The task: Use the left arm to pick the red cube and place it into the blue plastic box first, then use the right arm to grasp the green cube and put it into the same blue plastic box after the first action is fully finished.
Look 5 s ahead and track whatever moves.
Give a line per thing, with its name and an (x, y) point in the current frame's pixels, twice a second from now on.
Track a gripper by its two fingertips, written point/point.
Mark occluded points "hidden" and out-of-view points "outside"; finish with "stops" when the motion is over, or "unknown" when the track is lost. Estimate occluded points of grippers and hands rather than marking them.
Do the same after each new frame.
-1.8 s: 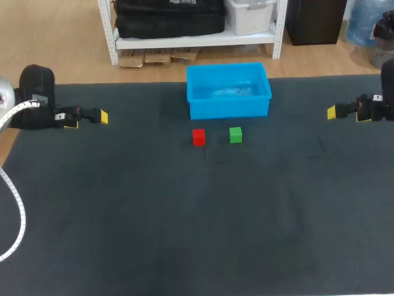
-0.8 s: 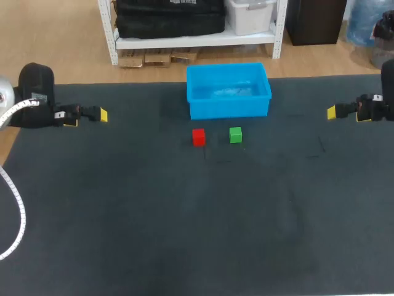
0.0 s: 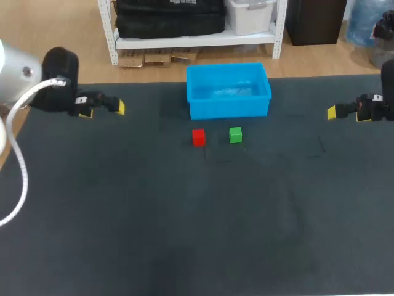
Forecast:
left gripper: (92, 115)/(124, 110) (110, 115)/(145, 111) (129, 115)/(166, 112) (147, 115)/(187, 113) (153, 115)/(192, 114) (159, 116)/(197, 115) (164, 119)/(202, 119) (168, 124)/(205, 124) (172, 129)/(208, 129) (175, 132)/(210, 131) (176, 136)/(211, 134)

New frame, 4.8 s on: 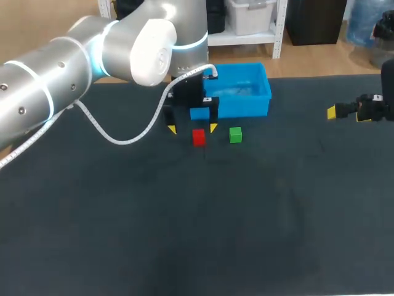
red cube: (199, 138) (199, 138) (199, 138) (199, 138) (199, 138) (194, 137) (193, 128) (191, 115) (185, 98) (179, 81) (178, 66)
left gripper: (176, 134)/(211, 133) (176, 139)/(211, 137) (177, 140)/(210, 139) (179, 142)/(210, 140) (180, 143)/(210, 142) (187, 142)/(201, 142) (187, 133)/(201, 133) (185, 120)/(199, 120) (179, 104)/(193, 104) (173, 86)/(188, 86) (173, 73)/(187, 73)

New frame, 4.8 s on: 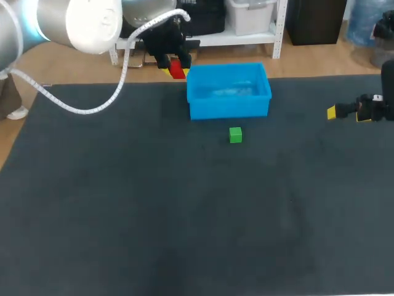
red cube: (177, 69) (180, 61) (181, 54) (189, 53) (195, 54) (200, 56) (205, 58) (208, 60) hidden hidden hidden
left gripper: (171, 76)/(185, 76) (175, 68)/(189, 68) (176, 60)/(190, 60) (184, 59)/(199, 58) (190, 60)/(205, 59) (195, 62)/(210, 61) (200, 64)/(214, 63) (203, 66)/(217, 64) (196, 67)/(225, 63) (194, 66)/(229, 61) (188, 67)/(224, 62)

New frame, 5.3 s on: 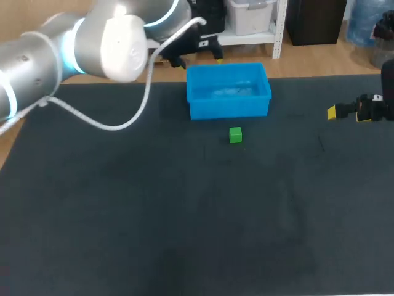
left gripper: (184, 69)/(220, 64) (170, 79)/(205, 75) (158, 88)/(192, 86) (148, 95)/(181, 95) (140, 102)/(173, 103) (135, 106)/(167, 106) stops
right gripper: (328, 115)/(357, 118) (328, 115)/(357, 118) (328, 115)/(357, 118) (328, 115)/(357, 118) (328, 115)/(357, 118) (328, 115)/(357, 118) (328, 115)/(357, 118) (326, 115)/(355, 119) (315, 115)/(345, 119) (299, 116)/(332, 118) (284, 117)/(318, 117)

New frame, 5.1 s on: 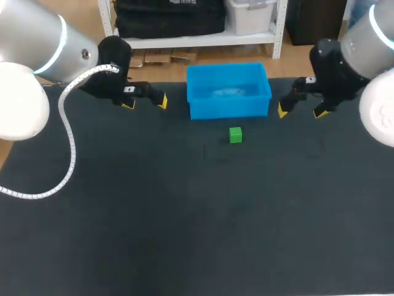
right gripper: (281, 117)/(316, 117) (270, 121)/(306, 120) (260, 123)/(297, 121) (248, 122)/(285, 119) (237, 123)/(274, 120) (229, 128)/(266, 125) (223, 132)/(259, 129) (220, 135)/(255, 132) (220, 138)/(253, 134) (221, 140)/(253, 137) (223, 142)/(250, 139)

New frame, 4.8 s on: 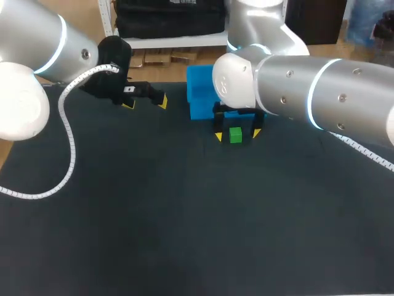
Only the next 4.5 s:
green cube: (235, 135) (236, 135) (240, 129) (245, 115) (250, 99) (255, 83) (254, 67) (252, 52) (250, 43) (246, 43)
right gripper: (221, 141)/(253, 138) (227, 142)/(246, 139) (233, 136)/(246, 133) (238, 122)/(252, 119) (242, 107)/(257, 103) (247, 91)/(262, 87) (246, 76)/(262, 70) (244, 60)/(260, 55) (242, 50)/(258, 45) (238, 49)/(254, 45)

